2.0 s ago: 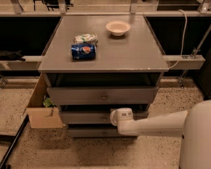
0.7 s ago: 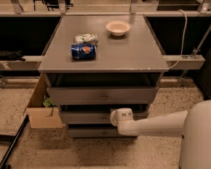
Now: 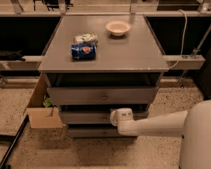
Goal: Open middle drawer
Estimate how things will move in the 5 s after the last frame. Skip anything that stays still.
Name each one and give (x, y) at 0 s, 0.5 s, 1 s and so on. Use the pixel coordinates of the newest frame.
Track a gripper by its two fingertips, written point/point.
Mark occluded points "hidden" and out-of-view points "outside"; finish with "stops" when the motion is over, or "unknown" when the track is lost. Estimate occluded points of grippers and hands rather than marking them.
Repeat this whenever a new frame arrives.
robot gripper: (112, 110)/(112, 116) (112, 110)/(112, 115) (112, 110)/(112, 116) (113, 112)/(113, 118) (113, 113)/(113, 119) (113, 113)/(113, 119) (113, 113)/(113, 119) (114, 113)/(113, 128) (115, 106)/(114, 136) (116, 106)/(113, 133) (116, 106)/(113, 132)

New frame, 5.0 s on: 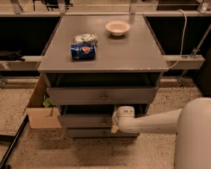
robot gripper: (116, 106)/(113, 132) (115, 109)/(113, 126) (114, 112)/(113, 123) (115, 113)/(114, 124) (115, 114)/(114, 125) (116, 114)/(114, 125) (116, 114)/(114, 125) (116, 114)/(114, 126) (116, 115)/(114, 126) stops

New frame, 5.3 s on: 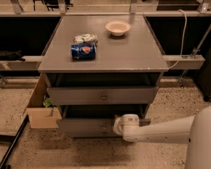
robot gripper: (116, 116)/(114, 128) (115, 116)/(114, 127) (115, 116)/(113, 127) (114, 116)/(113, 128) (113, 118)/(112, 129) (113, 120)/(112, 131) (113, 120)/(112, 132) (113, 121)/(112, 133) (113, 121)/(112, 133) stops

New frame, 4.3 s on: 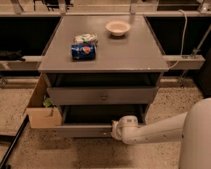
robot gripper: (113, 121)/(112, 133) (113, 122)/(112, 134) (113, 123)/(112, 135) (113, 124)/(112, 136) (113, 124)/(112, 137) (113, 125)/(112, 137) (113, 125)/(112, 137) (113, 126)/(112, 138) (113, 127)/(112, 139) stops

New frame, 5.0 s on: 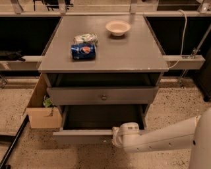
gray drawer with round knob: (104, 125) (104, 125) (104, 125) (103, 125) (103, 126) (103, 126) (103, 127) (103, 129) stops
robot gripper: (113, 128)/(112, 141) (113, 129)/(112, 142) (113, 129)/(112, 142) (113, 129)/(113, 143) (114, 128)/(113, 148) (115, 127)/(114, 153) (115, 131)/(114, 149) (116, 135)/(114, 149) stops

